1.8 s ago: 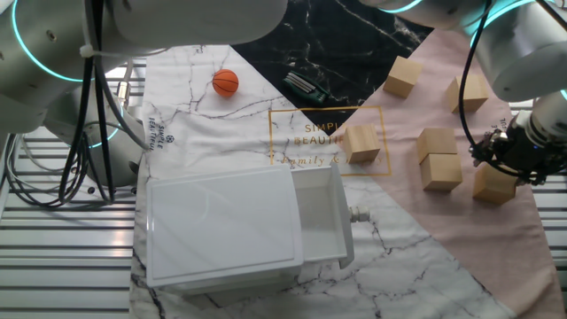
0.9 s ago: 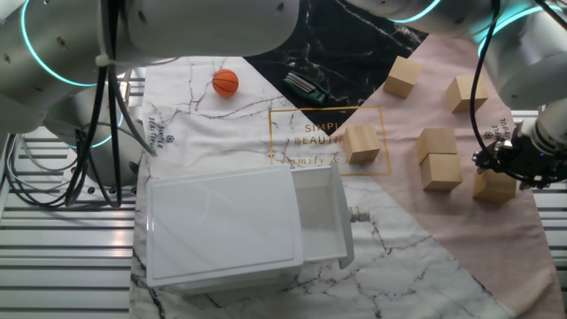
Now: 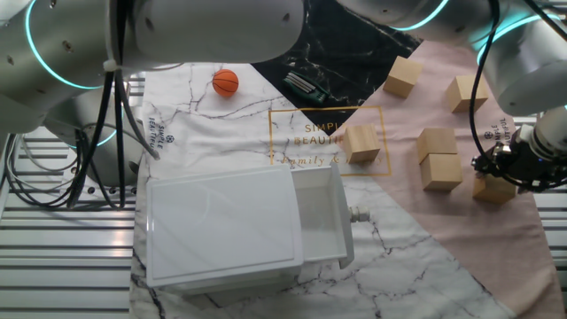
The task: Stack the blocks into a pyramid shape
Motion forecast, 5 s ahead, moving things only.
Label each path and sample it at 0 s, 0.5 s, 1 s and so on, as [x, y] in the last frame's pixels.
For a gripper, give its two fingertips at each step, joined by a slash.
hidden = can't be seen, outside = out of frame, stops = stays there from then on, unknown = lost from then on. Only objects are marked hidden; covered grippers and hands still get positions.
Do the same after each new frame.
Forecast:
wooden cube block: [495, 183] [497, 185] [496, 185] [497, 185] [497, 181] [496, 176] [495, 171] [489, 168] [479, 165] [470, 161] [457, 158]
gripper: [478, 177]/[517, 191] [482, 180]/[510, 191] [481, 180]/[510, 191] [483, 178]/[511, 190] [484, 171]/[513, 184] [482, 166]/[511, 179] [481, 160]/[509, 177] [478, 154]/[503, 174] [472, 148]/[492, 173] [466, 147]/[479, 174] [449, 142]/[458, 169]

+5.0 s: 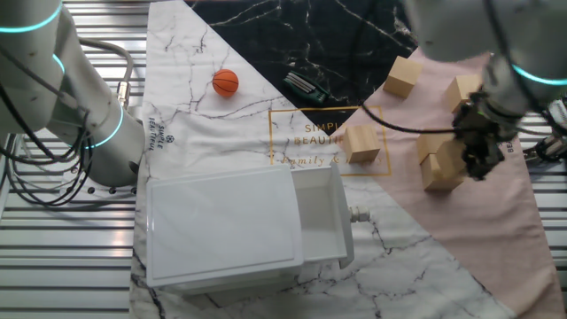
wooden cube block: [457, 158] [453, 147] stops

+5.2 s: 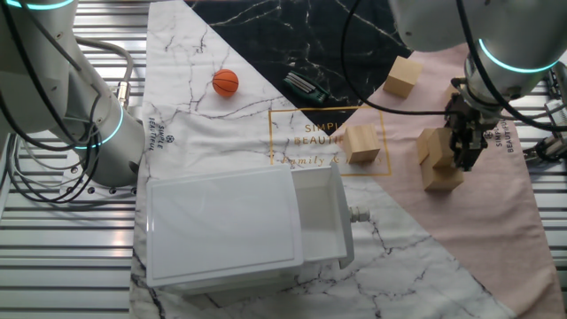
gripper: [447, 134]/[452, 162] [446, 126]/[455, 167] [439, 120]/[448, 164] [425, 107]/[432, 151] [399, 108]/[404, 151] [383, 118]/[386, 160] [383, 117]/[388, 160] [383, 117]/[390, 159] [381, 123]/[387, 157] [382, 123]/[388, 157] [371, 122]/[376, 156]

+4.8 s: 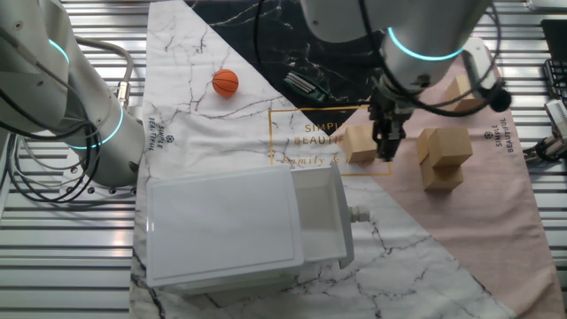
gripper: [373, 122]/[378, 156] [366, 122]/[371, 155] [363, 122]/[367, 154] [361, 121]/[366, 155] [360, 116]/[367, 157] [361, 116]/[367, 158] [362, 119]/[367, 160] [363, 122]/[369, 164] [362, 123]/[369, 163] [362, 128]/[368, 163] [361, 130]/[367, 162]

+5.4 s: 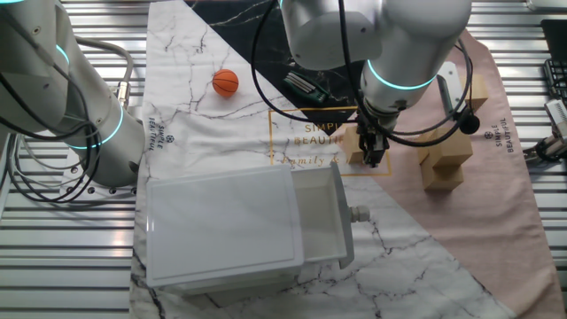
wooden cube block: [361, 144] [362, 145] [364, 140] [367, 131] [371, 121] [381, 106] [394, 98] [409, 95] [420, 93] [425, 95] [430, 98]
gripper: [361, 131]/[366, 162] [362, 135]/[365, 159] [362, 132]/[365, 156] [363, 123]/[366, 148] [371, 108]/[373, 132] [384, 94]/[386, 118] [393, 85]/[397, 109] [410, 85]/[416, 109] [420, 81]/[431, 104] [418, 83]/[436, 103] [419, 92]/[443, 105]

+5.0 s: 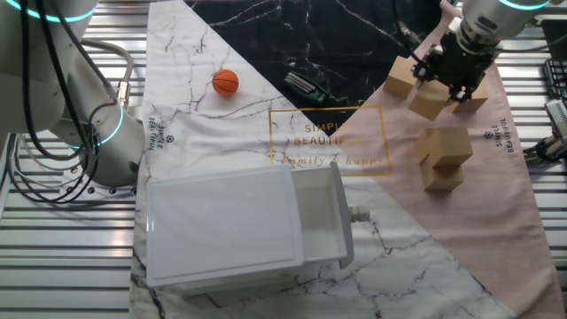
wooden cube block: [430, 98] [434, 98] [440, 98] [439, 102] [437, 107] [435, 110] [434, 112] [434, 115] stops
gripper: [419, 92]/[443, 105] [424, 93]/[450, 102] [425, 96]/[450, 102] [424, 100]/[449, 105] [423, 103]/[448, 106] [420, 107]/[445, 110] [421, 109]/[446, 111] [420, 113]/[445, 115] stops

